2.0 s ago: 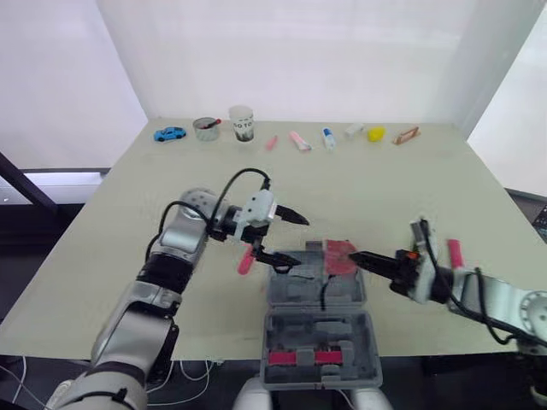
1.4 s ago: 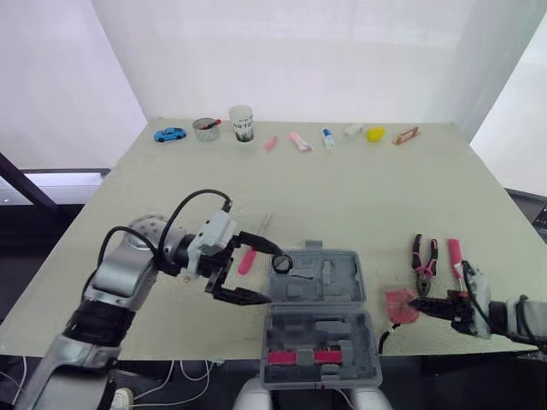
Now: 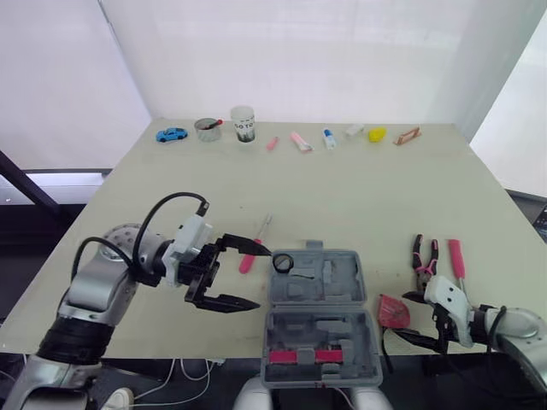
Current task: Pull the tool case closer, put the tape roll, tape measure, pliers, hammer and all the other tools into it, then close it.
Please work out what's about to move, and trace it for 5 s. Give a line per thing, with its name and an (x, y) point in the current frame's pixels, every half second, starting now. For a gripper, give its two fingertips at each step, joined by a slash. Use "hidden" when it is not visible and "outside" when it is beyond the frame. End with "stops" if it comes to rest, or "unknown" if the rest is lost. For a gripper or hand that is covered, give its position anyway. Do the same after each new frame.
pink tape measure: (393, 313) (393, 311) (393, 308) (394, 292) (359, 260) (342, 267) stops
left gripper: (272, 254)/(261, 306) (259, 243)/(248, 292) (262, 242)/(250, 292) (262, 242)/(253, 292) (249, 245)/(247, 292) (235, 244)/(243, 289) (238, 246)/(244, 291) (240, 249)/(246, 293) (240, 247)/(247, 290) (239, 246)/(247, 288) (237, 246)/(246, 286)
right gripper: (402, 296)/(391, 329) (398, 299)/(389, 334) (393, 294)/(381, 323) (393, 278)/(384, 306) (356, 246)/(353, 274) (344, 259)/(342, 280) (344, 258)/(342, 278) (344, 258)/(342, 277) (341, 249)/(338, 266) (339, 241)/(335, 255) (341, 240)/(336, 253)

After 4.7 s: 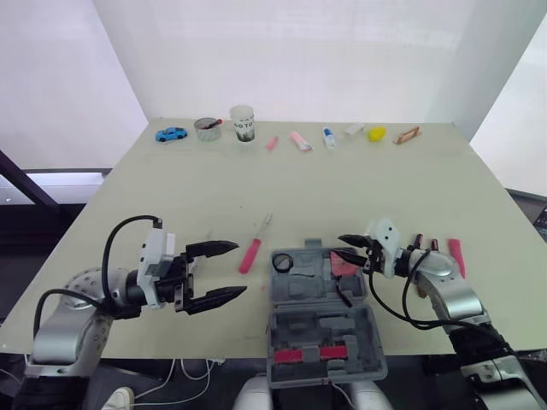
left gripper: (239, 245)/(247, 287) (236, 247)/(246, 285) (232, 249)/(244, 284) (209, 257)/(226, 284) (163, 284)/(187, 304) (163, 278)/(185, 302) (219, 252)/(227, 290) (258, 243)/(256, 288) (278, 238)/(271, 286) (284, 237)/(276, 286) (288, 235)/(280, 285)
right gripper: (338, 237)/(333, 250) (344, 242)/(339, 255) (350, 247)/(344, 260) (390, 246)/(370, 264) (480, 294)/(447, 307) (508, 318)/(469, 327) (470, 296)/(432, 304) (445, 285)/(413, 286) (431, 275)/(401, 275) (426, 270)/(403, 272) (422, 268)/(415, 269)

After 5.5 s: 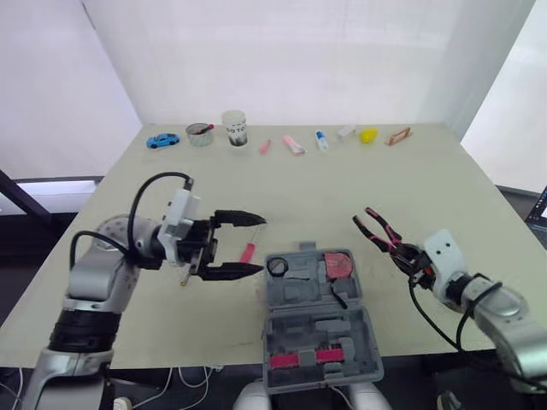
pink and black pliers: (385, 238) (322, 265) (311, 285) (303, 290) (303, 292) stops
left gripper: (267, 221)/(264, 268) (239, 239)/(236, 284) (221, 247)/(219, 290) (221, 247)/(219, 291) (226, 248)/(223, 291) (229, 246)/(227, 289) (230, 248)/(228, 290) (229, 250)/(227, 291) (221, 249)/(225, 285) (210, 248)/(223, 278) (199, 252)/(219, 277)
right gripper: (398, 244)/(391, 251) (340, 260)/(338, 270) (328, 278)/(327, 287) (320, 283)/(318, 291) (317, 282)/(312, 291) (311, 276)/(315, 291) (308, 276)/(318, 290) (316, 282)/(323, 295) (340, 272)/(342, 282) (367, 257)/(364, 265) (399, 251)/(389, 259)

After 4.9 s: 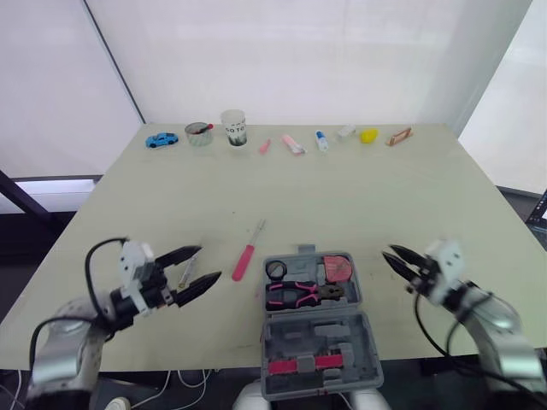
pink tape measure: (339, 267) (339, 267) (339, 267) (339, 267) (339, 267) (339, 267) (341, 268) (342, 268) (344, 269) (344, 262) (343, 253)
pink and black pliers: (303, 295) (304, 294) (305, 293) (305, 293) (305, 293) (305, 293) (306, 292) (308, 291) (309, 291) (309, 282) (309, 272)
grey tool case: (319, 324) (320, 323) (320, 322) (320, 322) (320, 322) (320, 322) (320, 321) (320, 320) (320, 319) (320, 309) (319, 297)
black tape roll: (276, 270) (277, 269) (278, 268) (279, 268) (279, 268) (279, 268) (280, 268) (283, 267) (285, 266) (286, 259) (286, 250)
left gripper: (202, 247)/(221, 272) (187, 273)/(209, 297) (173, 299)/(197, 322) (207, 293)/(222, 323) (236, 307)/(239, 314) (249, 313)/(249, 315) (258, 312)/(258, 314) (266, 309)/(266, 312) (274, 307)/(274, 310) (277, 298)/(277, 300) (278, 286)/(278, 288)
right gripper: (389, 245)/(381, 252) (440, 276)/(420, 285) (491, 308)/(460, 318) (445, 289)/(422, 314) (400, 298)/(396, 306) (381, 306)/(381, 308) (373, 307)/(373, 309) (367, 307)/(367, 309) (361, 307)/(361, 309) (359, 298)/(359, 300) (357, 287)/(357, 289)

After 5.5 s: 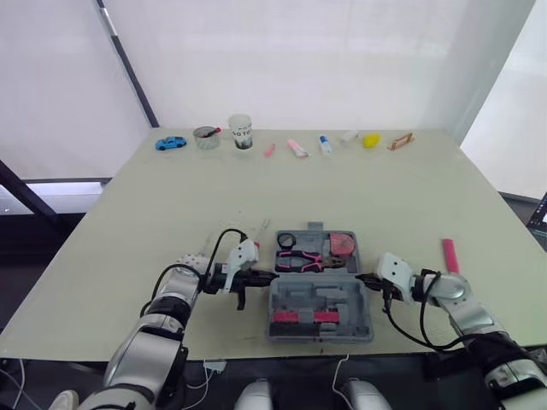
left gripper: (279, 275)/(279, 277) (277, 274)/(277, 276) (276, 274)/(276, 275) (276, 273)/(276, 275) (275, 272)/(275, 274) (275, 272)/(275, 274) (270, 271)/(270, 272) (260, 268)/(260, 270) (244, 265)/(247, 267) (201, 262)/(217, 264) (157, 260)/(188, 262)
right gripper: (356, 276)/(356, 278) (353, 275)/(353, 276) (351, 273)/(351, 275) (350, 271)/(350, 273) (350, 270)/(350, 272) (350, 270)/(350, 272) (360, 268)/(360, 270) (378, 264)/(377, 266) (398, 261)/(395, 265) (426, 266)/(411, 276) (454, 270)/(428, 288)

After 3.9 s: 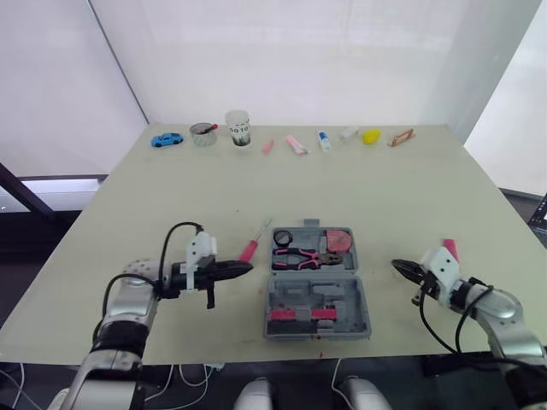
clear tester screwdriver: hidden hidden hidden (197, 260) (197, 259) (199, 253) (212, 242) (270, 241) (309, 262) (312, 281) (314, 281)
left gripper: (253, 266)/(253, 267) (209, 263)/(223, 265) (166, 260)/(194, 262) (154, 259)/(189, 260) (187, 259)/(211, 257) (198, 251)/(202, 252) (210, 242)/(214, 245) (266, 242)/(268, 246) (302, 261)/(302, 265) (305, 280)/(304, 284) (307, 280)/(306, 284)
right gripper: (392, 261)/(391, 263) (420, 265)/(408, 274) (448, 269)/(424, 285) (440, 263)/(417, 291) (389, 246)/(382, 289) (384, 247)/(376, 292) (386, 247)/(380, 292) (402, 245)/(394, 289) (403, 252)/(394, 295) (406, 252)/(397, 295) (408, 249)/(398, 292)

